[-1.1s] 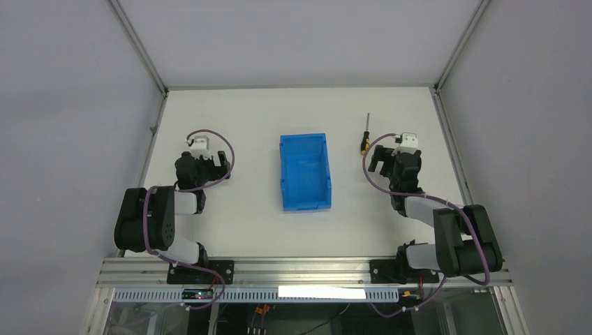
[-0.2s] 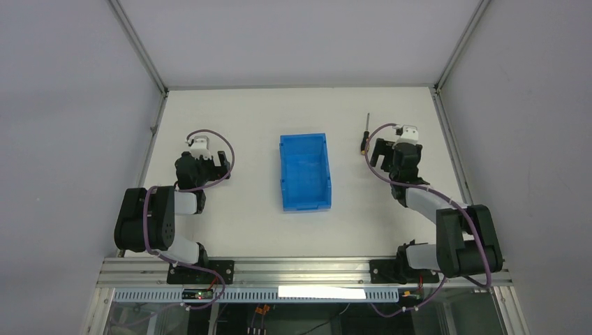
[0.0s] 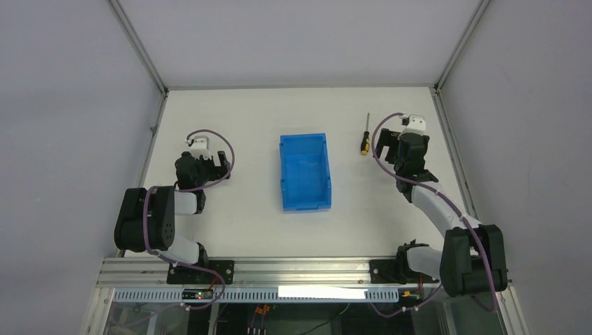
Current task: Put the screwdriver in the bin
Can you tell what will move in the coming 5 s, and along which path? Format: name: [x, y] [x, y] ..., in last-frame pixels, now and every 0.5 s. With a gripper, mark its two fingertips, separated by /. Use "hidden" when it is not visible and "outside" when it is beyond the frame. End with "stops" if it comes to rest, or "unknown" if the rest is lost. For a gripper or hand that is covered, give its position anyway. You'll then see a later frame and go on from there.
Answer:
black and yellow screwdriver: [365, 136] [365, 136] [365, 136] [365, 136] [365, 136] [366, 136] [370, 135] [372, 130] [377, 107] [378, 81] [357, 74]
right gripper: [376, 156]/[389, 161] [389, 120]/[407, 126] [395, 103]/[413, 108] [385, 105]/[402, 108] [368, 119]/[382, 121] [362, 137]/[374, 138] [363, 145]/[373, 147] [369, 140]/[375, 141] [374, 119]/[382, 120] [376, 100]/[384, 101] [358, 97]/[366, 97]

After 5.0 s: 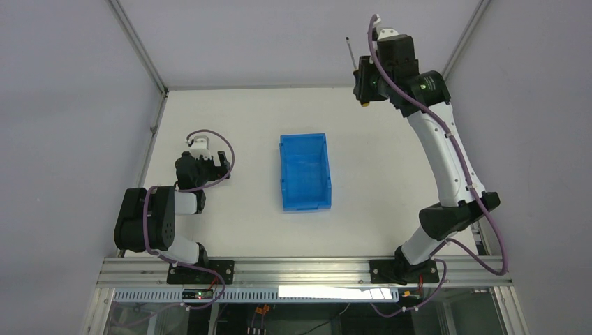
black and yellow screwdriver: [357, 74] [316, 90] [296, 121] [299, 159] [302, 171] [305, 179] stops
right gripper: [358, 97]/[366, 97] [320, 113]/[328, 111] [299, 140]/[308, 137] [301, 171]/[309, 168] [303, 182]/[311, 178] [300, 187]/[312, 183] [293, 179]/[307, 175] [287, 156]/[303, 151] [297, 133]/[314, 129] [338, 110]/[355, 109] [383, 101]/[401, 102]

